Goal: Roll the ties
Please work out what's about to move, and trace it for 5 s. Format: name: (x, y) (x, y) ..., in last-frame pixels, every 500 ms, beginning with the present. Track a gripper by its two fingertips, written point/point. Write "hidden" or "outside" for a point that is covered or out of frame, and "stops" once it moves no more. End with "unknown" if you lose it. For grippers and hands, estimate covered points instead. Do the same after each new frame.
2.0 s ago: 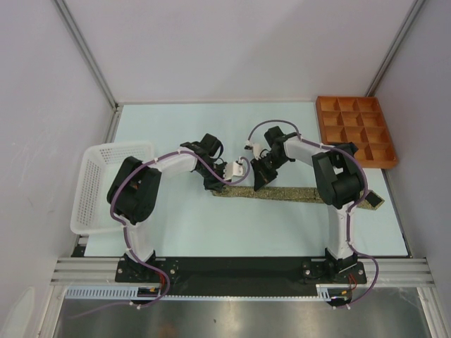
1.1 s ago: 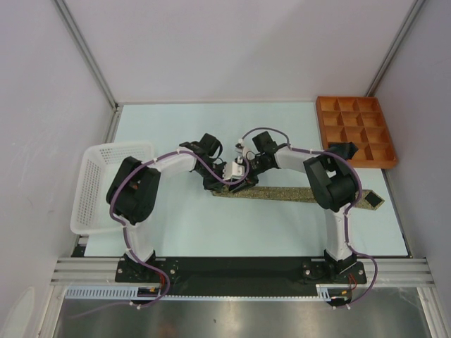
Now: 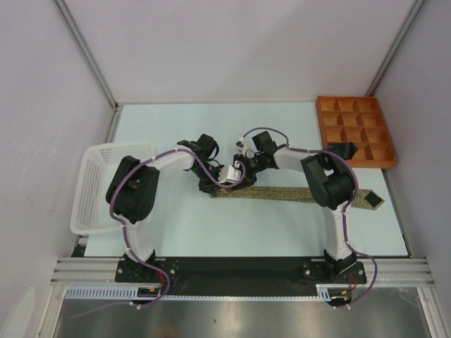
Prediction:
robot's left gripper: (217, 191)/(216, 195) (217, 189)/(216, 197) (214, 179)/(213, 197) (221, 180)/(220, 197) (218, 191)/(218, 193) (218, 184)/(218, 197) (223, 182)/(223, 196) (223, 182)/(223, 192) (215, 181)/(216, 194) (224, 180)/(224, 186) (234, 181)/(234, 188)

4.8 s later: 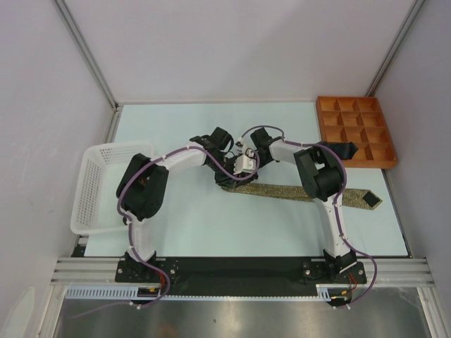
olive patterned tie: (304, 194) (304, 194) (304, 194) (304, 194) (304, 194) (306, 194) (306, 194) (298, 196) (288, 199) stops
robot's left gripper: (234, 182)/(233, 188) (234, 182)/(234, 188) (232, 183)/(232, 190) (232, 183)/(232, 190) (232, 183)/(232, 190) (227, 180)/(226, 196) (232, 182)/(231, 194) (225, 195)/(224, 200) (213, 200)/(213, 214) (216, 202)/(216, 204) (215, 201)/(216, 203)
robot's right gripper: (232, 188)/(232, 188) (233, 187)/(233, 187) (236, 186)/(239, 187) (235, 186)/(238, 189) (233, 184)/(235, 186) (240, 187)/(240, 187) (240, 188)/(240, 188) (232, 198)/(232, 198) (221, 204)/(221, 204) (221, 200)/(222, 200) (255, 190)/(260, 189)

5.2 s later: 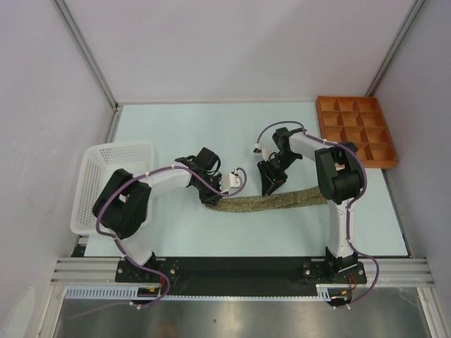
olive patterned tie: (285, 200) (289, 216) stops
robot's right gripper: (263, 195)/(268, 194) (282, 212)/(286, 211) (263, 197)/(266, 194) (244, 206)/(248, 202) (246, 206)/(248, 204) (245, 205)/(248, 204) (246, 212)/(247, 211) (246, 211)/(248, 210) (247, 210)/(248, 210) (233, 197)/(238, 198) (219, 199)/(223, 200)

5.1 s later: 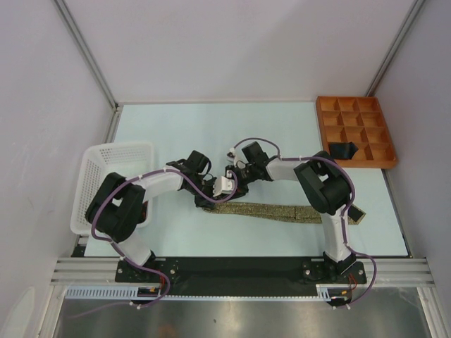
robot's left gripper: (214, 205)/(214, 208) (214, 205)/(214, 208) (211, 197)/(211, 210) (211, 194)/(212, 213) (215, 198)/(215, 213) (216, 202)/(216, 208) (211, 198)/(212, 213) (218, 201)/(219, 208) (223, 204)/(223, 210) stops
robot's right gripper: (218, 199)/(223, 201) (218, 201)/(218, 201) (221, 205)/(221, 205) (223, 206)/(223, 206) (222, 203)/(222, 203) (222, 202)/(222, 202) (227, 204)/(227, 204) (226, 204)/(226, 204) (227, 204)/(227, 204) (239, 196)/(243, 198) (230, 200)/(232, 201)

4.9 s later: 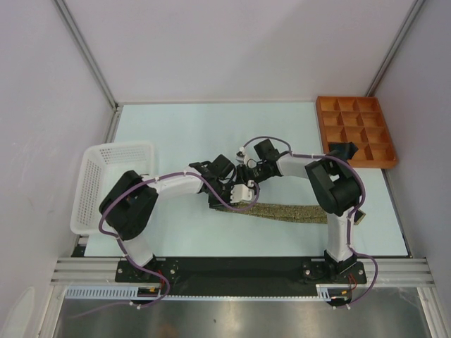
robot's left gripper: (224, 204)/(223, 210) (224, 202)/(223, 212) (221, 195)/(222, 213) (227, 197)/(228, 211) (233, 203)/(232, 212) (237, 205)/(237, 212) (237, 205)/(236, 212) (237, 202)/(236, 213) (214, 168)/(220, 191) (214, 179)/(217, 202) (220, 198)/(220, 219)
robot's right gripper: (230, 199)/(233, 201) (235, 204)/(235, 204) (243, 207)/(243, 207) (243, 207)/(243, 207) (236, 207)/(236, 207) (240, 207)/(241, 207) (248, 199)/(251, 201) (246, 206)/(246, 206) (248, 208)/(248, 208) (238, 210)/(238, 210) (236, 210)/(236, 210)

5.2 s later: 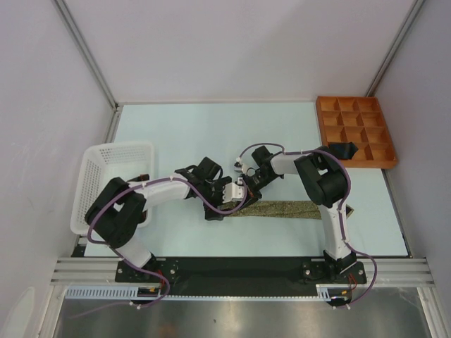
robot's left gripper: (222, 198)/(222, 219) (227, 201)/(226, 212) (236, 204)/(235, 213) (235, 206)/(234, 214) (234, 206)/(233, 214) (235, 205)/(233, 215) (230, 198)/(230, 217) (241, 200)/(242, 216) (243, 205)/(245, 220) (242, 208)/(243, 214) (248, 209)/(249, 214)
robot's right gripper: (236, 210)/(236, 210) (236, 210)/(236, 210) (236, 210)/(236, 210) (239, 206)/(241, 207) (239, 203)/(242, 205) (240, 208)/(240, 208) (249, 210)/(249, 210) (248, 211)/(248, 211) (246, 210)/(246, 210) (247, 210)/(247, 210) (255, 203)/(257, 205)

